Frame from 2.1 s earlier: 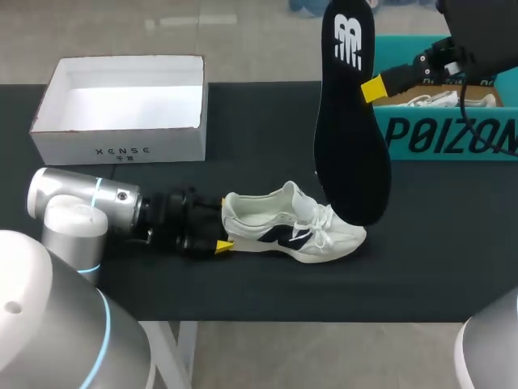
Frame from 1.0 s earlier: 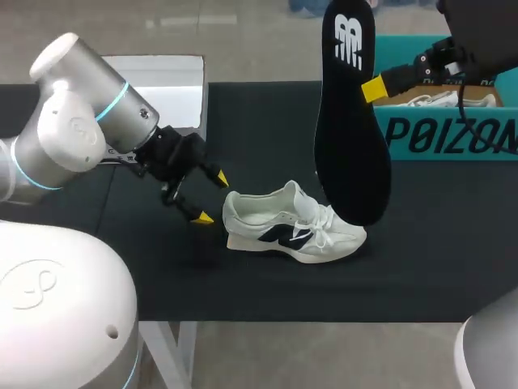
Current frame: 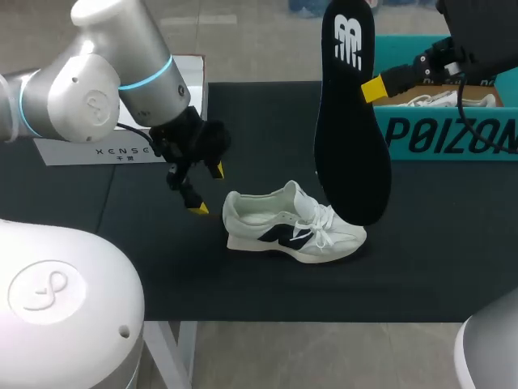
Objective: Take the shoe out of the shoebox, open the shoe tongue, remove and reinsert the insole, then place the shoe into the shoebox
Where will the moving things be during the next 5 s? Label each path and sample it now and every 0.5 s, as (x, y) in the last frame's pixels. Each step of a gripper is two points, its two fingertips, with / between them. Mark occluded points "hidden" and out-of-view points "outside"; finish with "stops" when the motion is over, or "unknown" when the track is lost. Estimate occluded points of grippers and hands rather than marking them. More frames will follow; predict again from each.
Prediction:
white sneaker: (292, 225) (292, 225) (292, 225) (292, 225) (292, 225) (292, 225) (292, 226) (293, 227) (293, 224) (292, 215) (296, 215)
black and blue insole: (350, 116) (364, 115) (384, 117) stops
robot's left gripper: (218, 180)/(205, 211) (216, 182)/(203, 214) (216, 181)/(203, 213) (247, 167)/(234, 201) (262, 183)/(253, 215) (267, 192)/(259, 221) (268, 204)/(266, 212) (269, 207)/(268, 208) (268, 199)/(268, 201) (273, 186)/(272, 187) (291, 168)/(290, 169)
robot's right gripper: (365, 95)/(365, 95) (381, 91)/(381, 91) (400, 95)/(400, 95) stops

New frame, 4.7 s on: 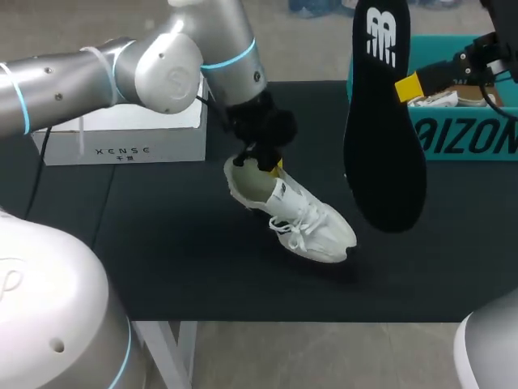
white sneaker: (291, 211) (299, 217) (308, 222) (317, 229) (321, 233) stops
robot's left gripper: (277, 177)/(276, 178) (301, 172)/(300, 173) (314, 179)/(313, 180) (327, 193)/(326, 193) (335, 201)/(333, 201) (334, 204)/(332, 204) (359, 183)/(330, 187) (338, 144)/(298, 159) (305, 142)/(270, 168) (299, 131)/(278, 166) (319, 127)/(299, 163)

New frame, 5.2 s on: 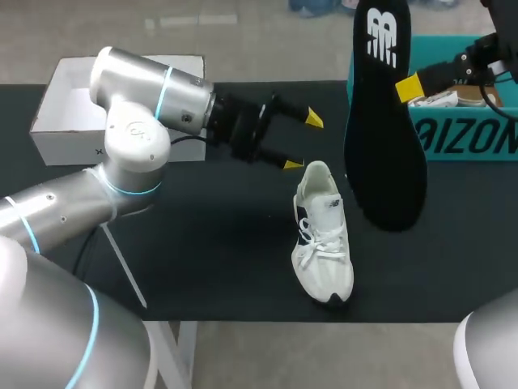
black and blue insole: (384, 117) (384, 117) (384, 117) (384, 117) (384, 117) (384, 117) (406, 130) (410, 143) (392, 151) (375, 157) (360, 154)
robot's left gripper: (321, 128)/(303, 163) (346, 122)/(330, 156) (365, 116)/(352, 151) (360, 116)/(349, 152) (357, 116)/(347, 153) (356, 116)/(347, 153) (356, 116)/(346, 153) (357, 116)/(347, 152) (351, 122)/(343, 157) (342, 125)/(335, 160) (345, 130)/(338, 165)
robot's right gripper: (399, 95)/(400, 95) (399, 95)/(400, 95) (400, 96)/(400, 95) (400, 96)/(400, 95) (400, 96)/(400, 95) (400, 96)/(400, 95) (421, 97)/(422, 97) (433, 136)/(434, 137) (420, 141)/(420, 141) (388, 134)/(388, 134) (373, 133)/(373, 133)

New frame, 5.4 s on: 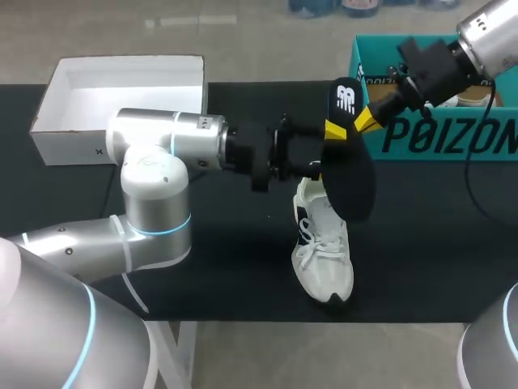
black and blue insole: (347, 152) (345, 152) (343, 152) (335, 153) (332, 149) (334, 146) (335, 147) (336, 149) (337, 151) (337, 150) (334, 147)
robot's left gripper: (346, 137)/(340, 170) (343, 149)/(341, 159) (341, 153)/(341, 155) (333, 153)/(332, 154) (329, 148)/(328, 149) (332, 143)/(331, 145) (333, 146)/(333, 147) (333, 146)/(333, 147) (332, 146)/(332, 147) (337, 147)/(337, 150) (331, 146)/(331, 148)
robot's right gripper: (358, 129)/(358, 129) (353, 128)/(353, 128) (349, 133)/(352, 136) (358, 120)/(379, 135) (372, 110)/(403, 115) (393, 113)/(430, 108) (406, 111)/(445, 103) (403, 107)/(446, 98) stops

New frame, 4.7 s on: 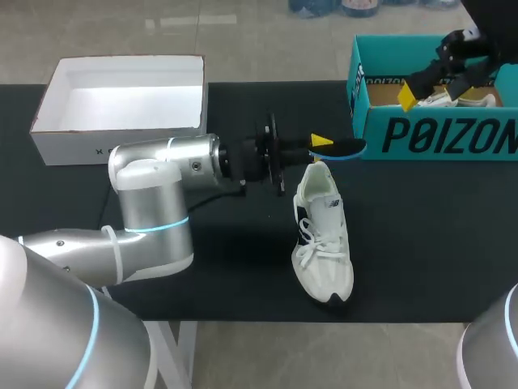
black and blue insole: (336, 148) (333, 146) (330, 147) (327, 141) (324, 134) (321, 126) (314, 126) (308, 126) stops
robot's left gripper: (334, 146)/(334, 148) (331, 146)/(331, 148) (328, 146)/(328, 149) (320, 138)/(320, 140) (318, 138)/(318, 139) (318, 128)/(318, 129) (303, 125)/(303, 125) (307, 122)/(307, 121) (306, 118)/(306, 117) stops
robot's right gripper: (403, 106)/(445, 97) (403, 106)/(445, 97) (403, 106)/(445, 98) (403, 106)/(445, 98) (403, 106)/(445, 97) (403, 107)/(445, 98) (402, 106)/(444, 97) (402, 106)/(444, 97) (402, 106)/(444, 97) (386, 114)/(428, 101) (376, 118)/(422, 104)

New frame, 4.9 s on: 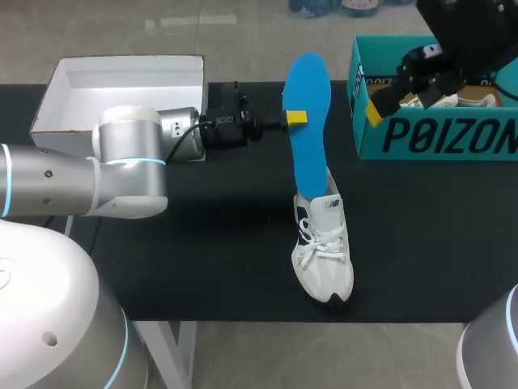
black and blue insole: (308, 124) (308, 124) (312, 124) (306, 134) (300, 144) (301, 142) (303, 139) (309, 136) (309, 135) (308, 125) (306, 109)
robot's left gripper: (306, 118)/(306, 117) (306, 118)/(306, 117) (307, 118)/(307, 117) (299, 144)/(299, 145) (298, 148)/(298, 150) (298, 148)/(298, 149) (298, 142)/(298, 144) (305, 138)/(305, 140) (305, 136)/(305, 139) (307, 112)/(306, 115) (304, 109)/(304, 111)

